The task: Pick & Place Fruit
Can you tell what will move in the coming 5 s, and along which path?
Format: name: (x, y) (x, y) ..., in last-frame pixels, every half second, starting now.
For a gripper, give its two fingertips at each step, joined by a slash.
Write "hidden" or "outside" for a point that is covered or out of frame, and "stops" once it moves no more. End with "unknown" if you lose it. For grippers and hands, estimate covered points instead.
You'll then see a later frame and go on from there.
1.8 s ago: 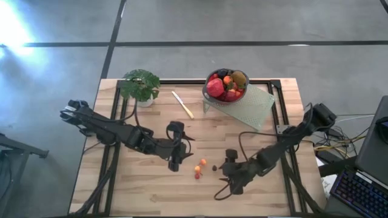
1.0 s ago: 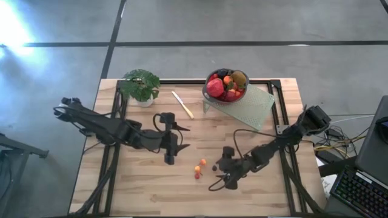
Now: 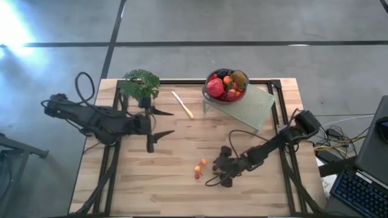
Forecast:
robot's left gripper: (174, 114)/(176, 130) (168, 109)/(170, 125) (168, 109)/(170, 125) (169, 111)/(171, 126) (169, 111)/(171, 126) (169, 111)/(170, 126) (169, 110)/(171, 126) (170, 111)/(171, 127) stops
robot's right gripper: (213, 173)/(213, 163) (214, 171)/(214, 165) (215, 171)/(215, 169) (214, 175)/(213, 167) (211, 177)/(211, 169) (209, 178)/(208, 172) (213, 175)/(213, 172) (223, 156)/(223, 152) (235, 112)/(236, 109) (238, 94)/(240, 91) (235, 92)/(238, 89)

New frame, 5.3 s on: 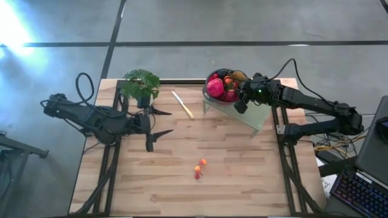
robot's right gripper: (234, 91)/(236, 88) (234, 93)/(238, 86) (231, 110)/(232, 103) (223, 149)/(221, 141) (214, 158)/(213, 150) (207, 164)/(205, 156) (206, 166)/(204, 159) (204, 168)/(202, 159) (202, 165)/(201, 160) (203, 163)/(202, 159) (215, 134)/(215, 129)

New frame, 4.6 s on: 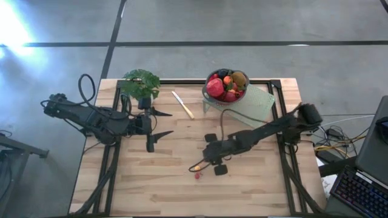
robot's right gripper: (204, 161)/(203, 157) (221, 124)/(221, 119) (239, 95)/(241, 90) (238, 93)/(240, 89) (236, 95)/(240, 88) (234, 96)/(237, 90) (228, 124)/(228, 119) (224, 148)/(224, 141) (211, 164)/(210, 156) (203, 177)/(200, 167) (197, 177)/(195, 167)

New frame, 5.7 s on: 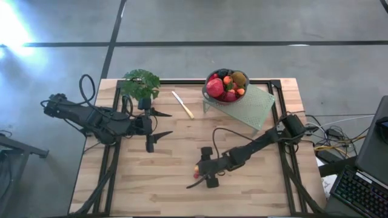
yellow-orange cherry: (198, 169) (198, 169) (198, 169) (199, 168) (205, 161) (216, 141) (230, 112) (232, 89) (229, 85) (228, 87) (227, 88)
robot's right gripper: (198, 174)/(196, 165) (199, 175)/(198, 166) (196, 174)/(196, 166) (197, 172)/(197, 168) (204, 165)/(203, 160) (216, 146)/(215, 141) (230, 118)/(231, 113) (230, 92)/(233, 87) (226, 86)/(229, 82) stops

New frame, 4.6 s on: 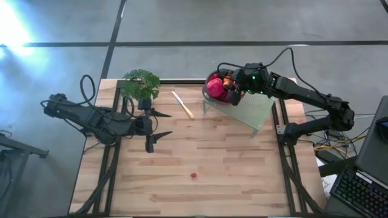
red raspberry: (193, 175) (193, 175) (193, 175) (193, 175) (193, 175) (193, 175) (193, 175) (193, 176) (199, 170) (218, 127) (233, 97)
robot's right gripper: (225, 85)/(228, 79) (224, 92)/(227, 85) (220, 139)/(219, 131) (211, 165)/(209, 157) (199, 176)/(197, 166) (194, 181)/(192, 170) (194, 179)/(192, 171) (194, 177)/(193, 174) (199, 173)/(198, 169) (216, 131)/(216, 127) (235, 93)/(237, 89)

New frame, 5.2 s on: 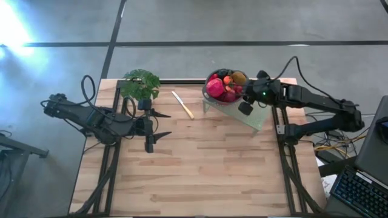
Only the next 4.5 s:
robot's left gripper: (171, 117)/(172, 131) (171, 117)/(172, 131) (171, 116)/(172, 131) (171, 116)/(172, 131) (171, 116)/(172, 131) (171, 116)/(172, 131) (172, 116)/(173, 131) (176, 111)/(177, 125) (181, 103)/(181, 114) (185, 104)/(183, 115)
robot's right gripper: (239, 91)/(241, 88) (240, 89)/(242, 86) (235, 91)/(237, 87) (235, 90)/(238, 85) (235, 90)/(239, 83) (240, 103)/(241, 98) (242, 123)/(242, 122) (240, 140)/(240, 140) stops

